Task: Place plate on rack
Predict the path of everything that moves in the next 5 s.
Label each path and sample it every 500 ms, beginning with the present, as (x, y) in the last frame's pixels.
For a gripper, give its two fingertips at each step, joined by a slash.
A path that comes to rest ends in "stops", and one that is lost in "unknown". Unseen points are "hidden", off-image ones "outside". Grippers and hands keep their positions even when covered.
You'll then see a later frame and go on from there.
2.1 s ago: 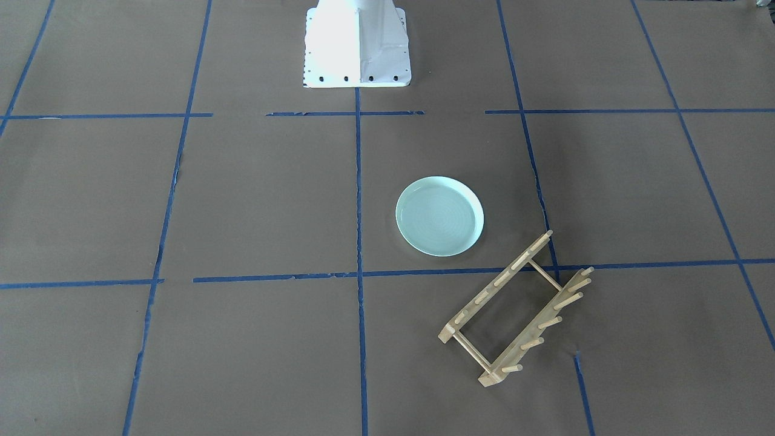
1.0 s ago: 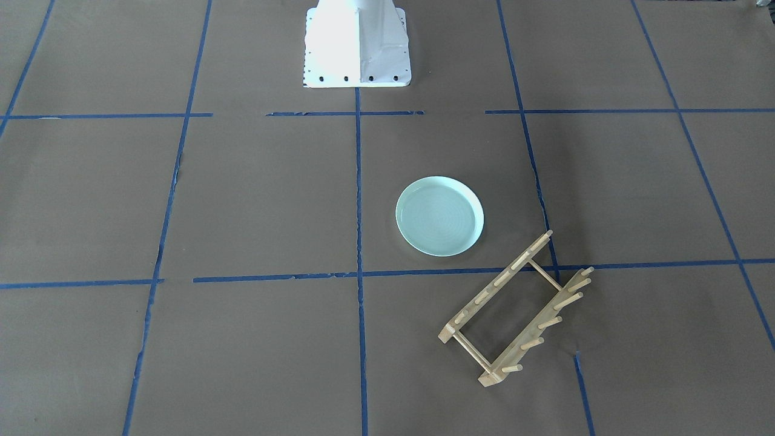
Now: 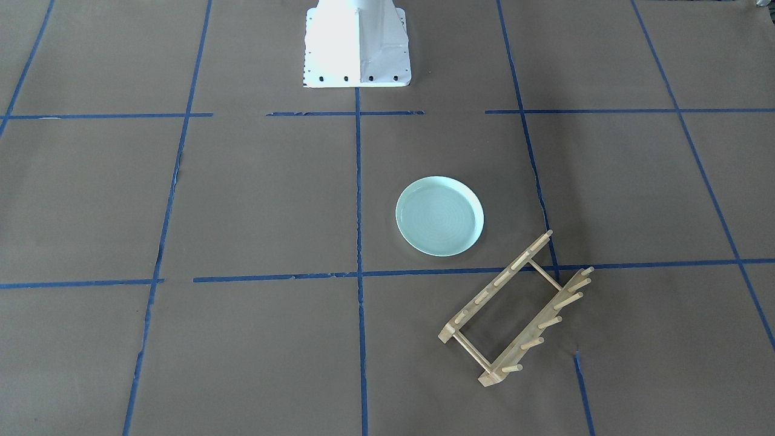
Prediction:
robot's left gripper: outside (709, 185)/(667, 178) (534, 187)/(490, 194) (445, 198)/(401, 209) (419, 208)/(381, 215) (416, 220)/(382, 225) (417, 223)/(388, 227) (415, 224)/(394, 227) (404, 225)/(403, 225) (394, 219)/(393, 219) (401, 217)/(400, 217)

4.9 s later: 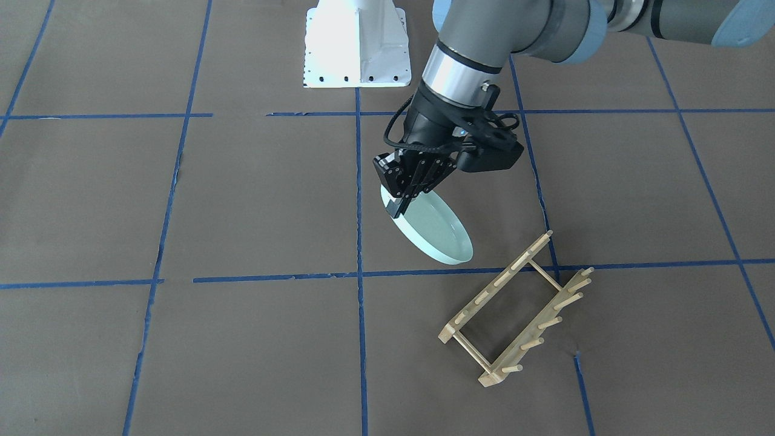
pale mint plate: (427, 222) (477, 256) (526, 291) (557, 315) (539, 312) (521, 308) (513, 308) (515, 312) (512, 316) (508, 320) (505, 323)
robot's left gripper: (395, 215)/(394, 215) (475, 231)/(474, 231) (549, 273)/(549, 272) (575, 301)/(575, 301) (549, 305)/(549, 304) (531, 295)/(531, 295) (517, 291)/(517, 291) (521, 298)/(521, 298) (524, 305)/(524, 305) (525, 307)/(522, 305) (548, 307)/(537, 303)

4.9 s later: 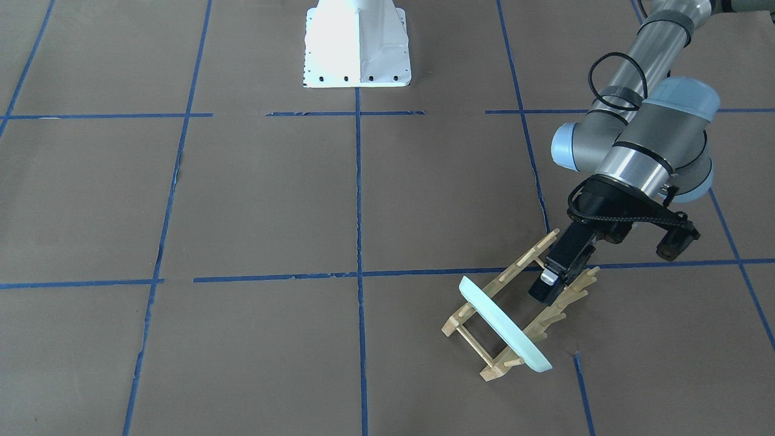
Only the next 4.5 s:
robot's left gripper: (540, 306)/(532, 302) (648, 311)/(614, 312) outside/(762, 275) outside outside outside outside outside stops

